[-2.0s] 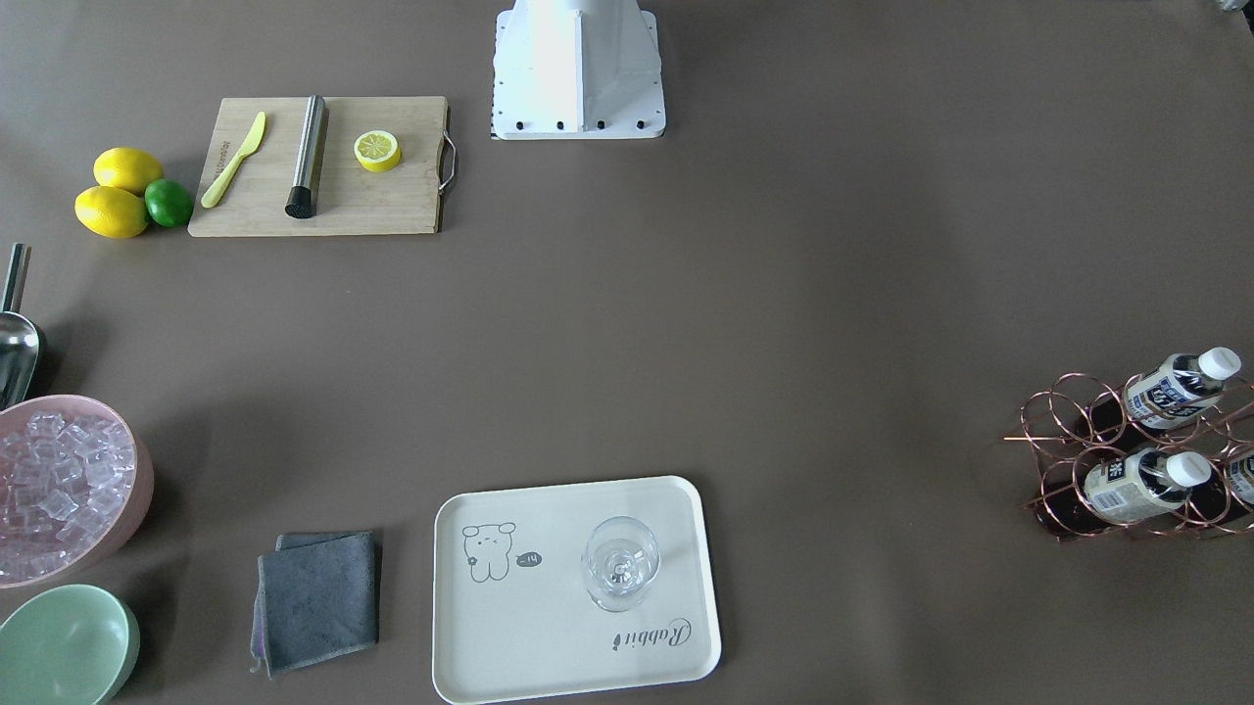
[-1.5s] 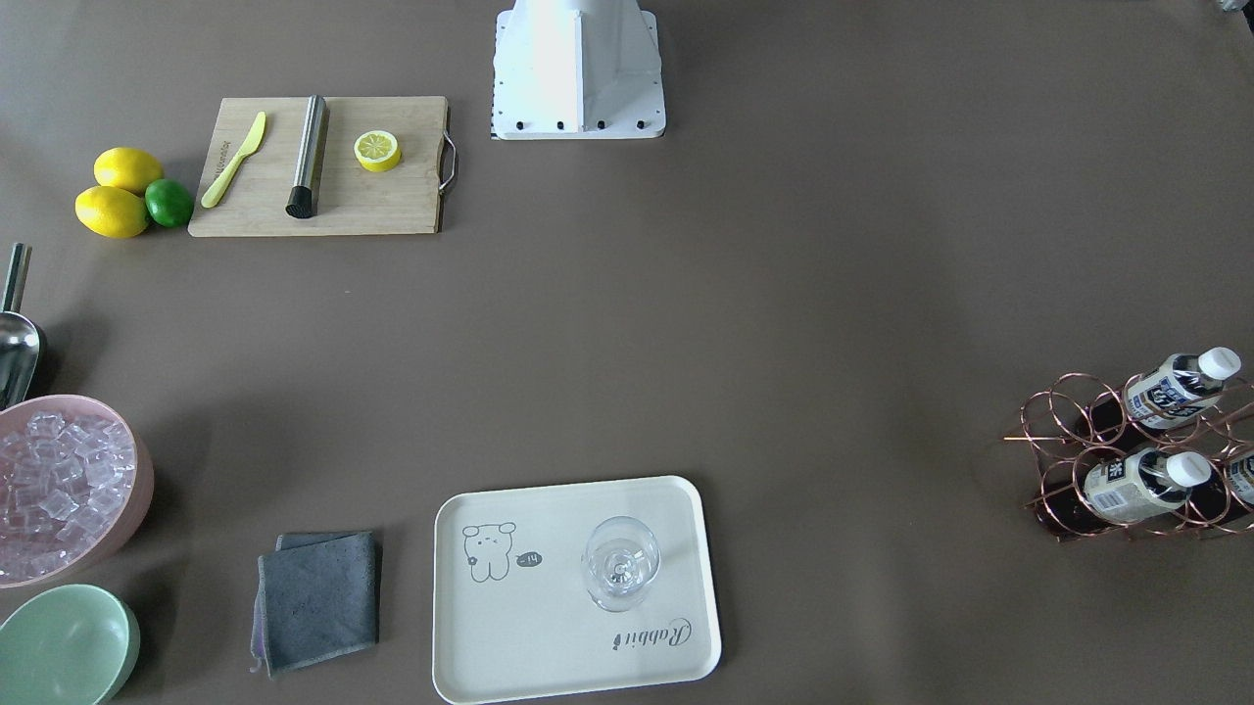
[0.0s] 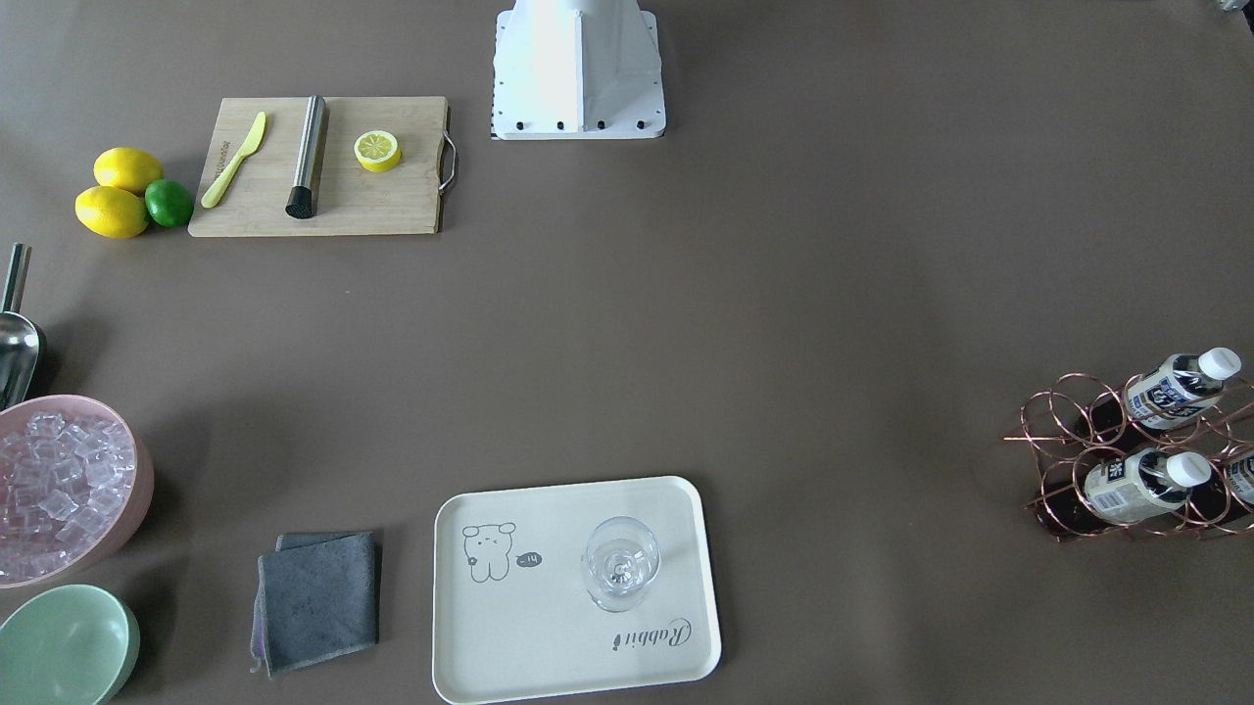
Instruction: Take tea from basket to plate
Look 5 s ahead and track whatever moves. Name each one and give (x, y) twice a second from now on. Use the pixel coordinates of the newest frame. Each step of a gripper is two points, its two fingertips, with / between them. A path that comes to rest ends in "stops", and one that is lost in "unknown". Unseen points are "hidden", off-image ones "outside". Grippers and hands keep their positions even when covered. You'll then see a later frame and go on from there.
copper wire basket: (1152, 452) (1152, 452) (1152, 451) (1150, 448) (1130, 420) (1077, 401) (1013, 386) (895, 365) (744, 342) (669, 317) (616, 291)
tea bottle with white cap: (1121, 490) (1121, 490) (1121, 489) (1119, 486) (1098, 462) (1039, 445) (966, 430) (839, 407) (679, 379) (599, 352) (543, 326)
tea bottle with white cap: (1158, 400) (1158, 400) (1158, 399) (1157, 396) (1139, 370) (1085, 356) (1018, 345) (897, 325) (744, 301) (667, 277) (613, 252)
tea bottle with white cap: (1246, 484) (1246, 484) (1246, 483) (1245, 480) (1232, 453) (1179, 437) (1112, 424) (989, 401) (832, 371) (752, 343) (696, 315)
robot's left gripper: outside outside outside outside outside outside (1216, 338)/(1201, 317) (1017, 316)/(1006, 295) (809, 285)/(802, 265) (658, 227)/(653, 209) (602, 197)/(598, 179)

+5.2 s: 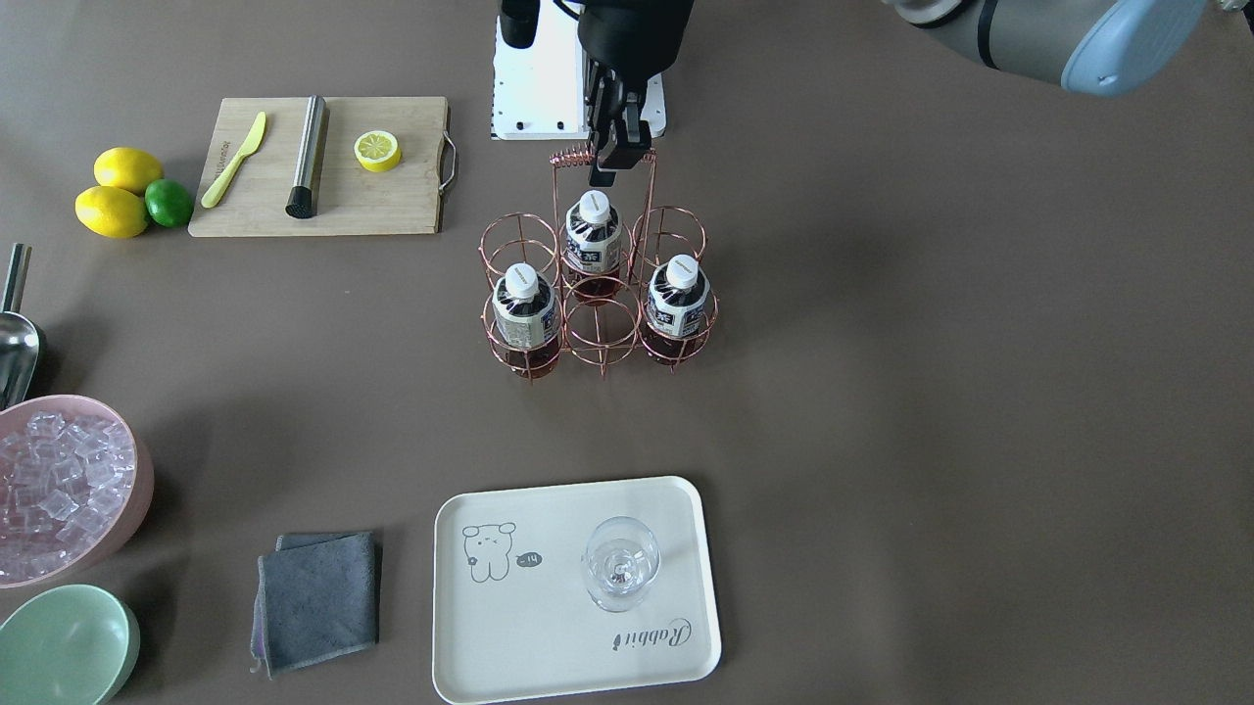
copper wire basket: (598, 282) (600, 282) (603, 282) (606, 282) (607, 288) (608, 293) (609, 296) (608, 287) (611, 290) (615, 295) (619, 299)
tea bottle with white cap: (523, 317) (528, 317) (533, 317) (537, 318) (538, 323) (540, 328) (541, 331) (541, 323) (544, 325) (548, 329) (552, 333)
tea bottle with white cap: (676, 305) (679, 305) (681, 304) (684, 304) (685, 310) (687, 316) (687, 320) (686, 311) (689, 312) (693, 316) (697, 319)
robot's left gripper: (598, 195)/(595, 177) (603, 202)/(600, 185) (607, 206)/(603, 189) (611, 210)/(607, 193) (615, 214)/(611, 197) (616, 215)/(612, 198) (616, 216)/(612, 199) (617, 216)/(613, 199) (623, 222)/(619, 205) stops
robot's right gripper: outside outside outside outside outside (145, 305)/(42, 355) (308, 281)/(218, 342) (438, 264)/(358, 330) (507, 252)/(434, 318) (533, 260)/(465, 323) (560, 251)/(495, 312)

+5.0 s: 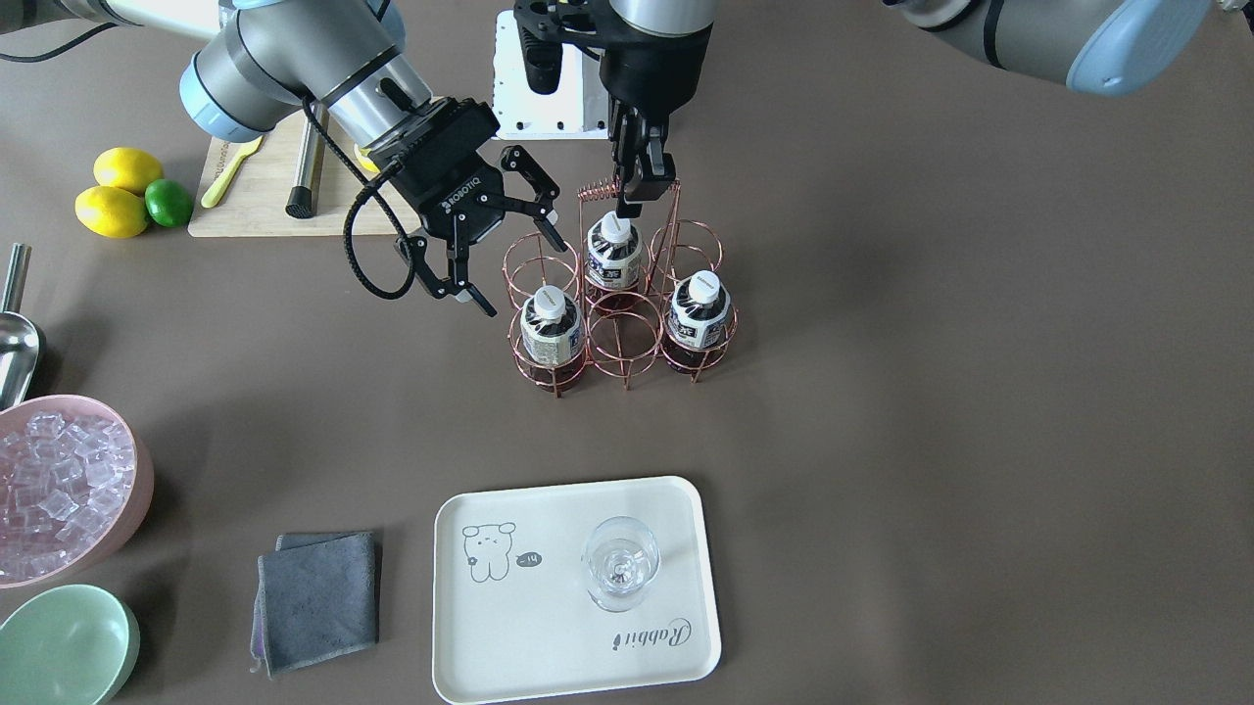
copper wire basket: (619, 300) (619, 300) (619, 300) (619, 300) (619, 300) (619, 300) (619, 300) (613, 304) (603, 310) (641, 322) (728, 338)
tea bottle with white cap: (553, 333) (553, 333) (552, 333) (550, 334) (549, 335) (547, 321) (524, 314) (480, 381) (429, 489) (426, 551) (469, 567)
tea bottle with white cap: (613, 259) (613, 259) (613, 259) (612, 259) (612, 259) (611, 259) (610, 260) (605, 265) (599, 272) (640, 283) (727, 297)
tea bottle with white cap: (698, 319) (698, 319) (698, 319) (698, 318) (698, 317) (698, 317) (698, 317) (692, 325) (683, 337) (727, 350) (824, 365)
robot's left gripper: (625, 225)/(621, 208) (626, 226)/(622, 209) (625, 227)/(621, 210) (625, 227)/(621, 210) (625, 227)/(621, 210) (625, 227)/(621, 210) (626, 227)/(621, 211) (626, 226)/(622, 210) (629, 224)/(624, 207) (664, 223)/(658, 206) (761, 240)/(753, 222)
robot's right gripper: (561, 251)/(496, 311) (567, 260)/(507, 315) (572, 272)/(515, 323) (568, 285)/(524, 324) (559, 301)/(536, 320) (564, 280)/(539, 300) (538, 263)/(508, 287) (476, 276)/(440, 302) (406, 416)/(366, 440) (413, 561)/(375, 583) (478, 561)/(444, 581)

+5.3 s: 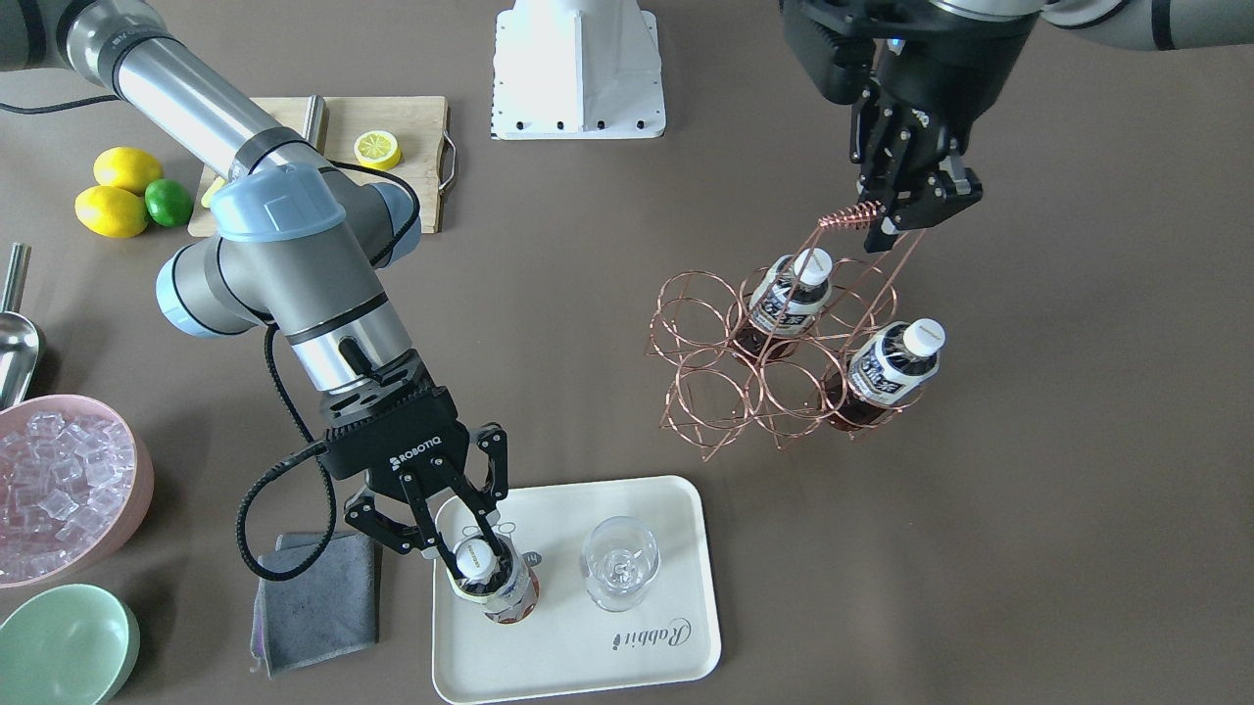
copper wire basket: (782, 349) (938, 372) (1048, 395) (1091, 419) (1134, 442) (1157, 454) (1159, 455) (1150, 459) stops
tea bottle with white cap: (782, 305) (939, 326) (1053, 349) (1101, 376) (1150, 402) (1176, 415) (1174, 415) (1162, 417) stops
tea bottle with white cap: (884, 374) (1046, 396) (1157, 421) (1194, 448) (1231, 475) (1250, 490) (1249, 489) (1243, 483) (1241, 479) stops
robot's left gripper: (867, 257)/(856, 238) (1067, 289)/(1053, 269) outside/(1243, 295) outside outside outside outside outside outside outside outside
robot's right gripper: (497, 553)/(464, 573) (500, 550)/(468, 569) (497, 550)/(464, 570) (508, 539)/(453, 571) (523, 518)/(432, 571) (478, 507)/(373, 553) (310, 436)/(186, 455) (16, 371)/outside outside outside outside

